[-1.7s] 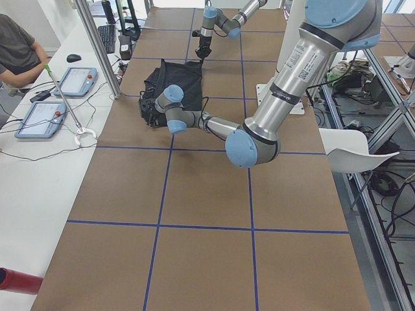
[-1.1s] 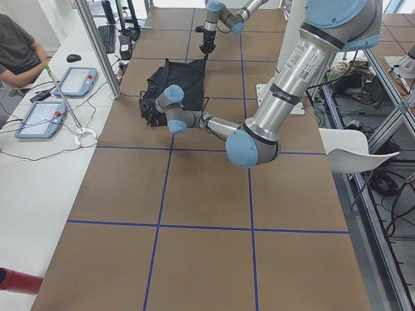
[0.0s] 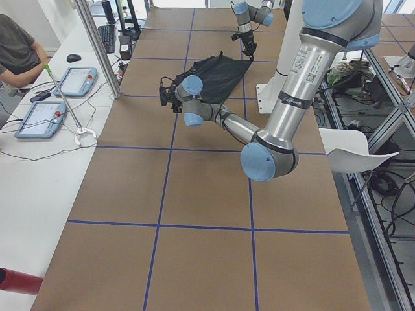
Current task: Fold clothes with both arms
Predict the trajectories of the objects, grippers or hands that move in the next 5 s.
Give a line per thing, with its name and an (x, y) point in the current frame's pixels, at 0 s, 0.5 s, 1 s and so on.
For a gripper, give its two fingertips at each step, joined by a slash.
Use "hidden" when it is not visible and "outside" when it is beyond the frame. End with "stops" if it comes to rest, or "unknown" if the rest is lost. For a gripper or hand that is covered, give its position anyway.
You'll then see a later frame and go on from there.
black shirt: (211, 80) (211, 81) (211, 81) (211, 82) (211, 82) (211, 84) (206, 88) (197, 92) (191, 94) (188, 95) (188, 95)
robot's left gripper: (172, 108)/(171, 98) (193, 105)/(191, 96) (206, 109)/(204, 102) (210, 113)/(208, 106) (210, 111)/(209, 109) (205, 111)/(205, 111) (179, 111)/(179, 111) (150, 104)/(150, 104) (141, 101)/(141, 96) (153, 111)/(153, 96) (158, 117)/(158, 102)
robot's right gripper: (253, 60)/(253, 60) (261, 61)/(261, 61) (260, 61)/(260, 61) (260, 61)/(260, 61) (258, 60)/(259, 60) (258, 59)/(258, 59) (251, 57)/(251, 57) (235, 53)/(239, 52) (216, 54)/(225, 54) (208, 66)/(219, 63) (223, 78)/(225, 74)

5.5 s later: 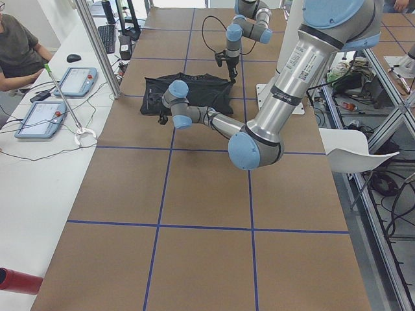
robot's right gripper: (233, 79)/(231, 77) (237, 82)/(233, 76) (236, 81)/(233, 77) (236, 82)/(233, 78) (235, 83)/(232, 78) (234, 81)/(234, 81) (233, 77)/(233, 76) (242, 77)/(242, 76) (241, 78)/(240, 72) (234, 78)/(233, 68) (233, 80)/(232, 75)

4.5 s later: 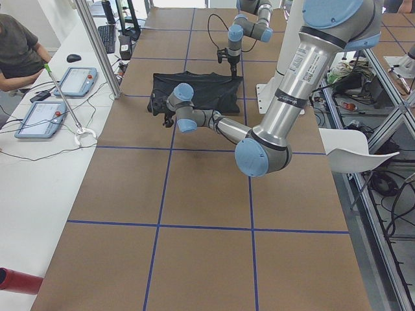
robot's right gripper: (234, 78)/(233, 69) (233, 80)/(232, 76) (232, 78)/(232, 78) (231, 74)/(231, 74) (236, 75)/(236, 75) (233, 75)/(233, 69) (221, 78)/(221, 67) (210, 81)/(210, 71) (209, 81)/(208, 75) (209, 79)/(209, 78) (207, 77)/(207, 77)

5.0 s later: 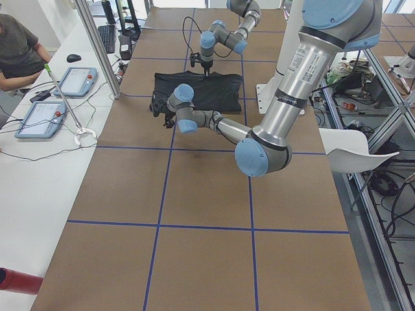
robot's right gripper: (207, 77)/(207, 77) (209, 75)/(209, 72) (211, 74)/(211, 64) (214, 68)/(214, 58) (207, 72)/(207, 62) (200, 80)/(200, 69) (196, 77)/(195, 65) (194, 71)/(193, 60) (189, 69)/(189, 58) (188, 75)/(187, 64) (184, 78)/(184, 67)

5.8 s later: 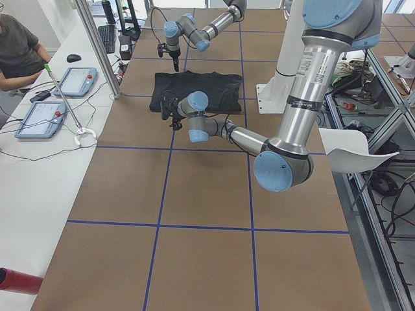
robot's right gripper: (178, 71)/(178, 60) (175, 69)/(176, 60) (186, 66)/(193, 59) (198, 68)/(209, 66) (213, 74)/(225, 74) (222, 76)/(232, 76) (226, 75)/(236, 74) (227, 78)/(237, 77) (227, 78)/(233, 78) (229, 79)/(230, 78) (228, 77)/(229, 77)

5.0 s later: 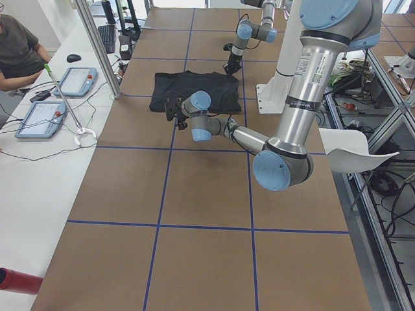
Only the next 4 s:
robot's left gripper: (176, 125)/(174, 109) (177, 123)/(174, 107) (184, 115)/(180, 99) (199, 111)/(193, 95) (226, 110)/(218, 96) (240, 112)/(232, 100) (241, 113)/(234, 102) (242, 114)/(235, 104) (243, 113)/(238, 105)

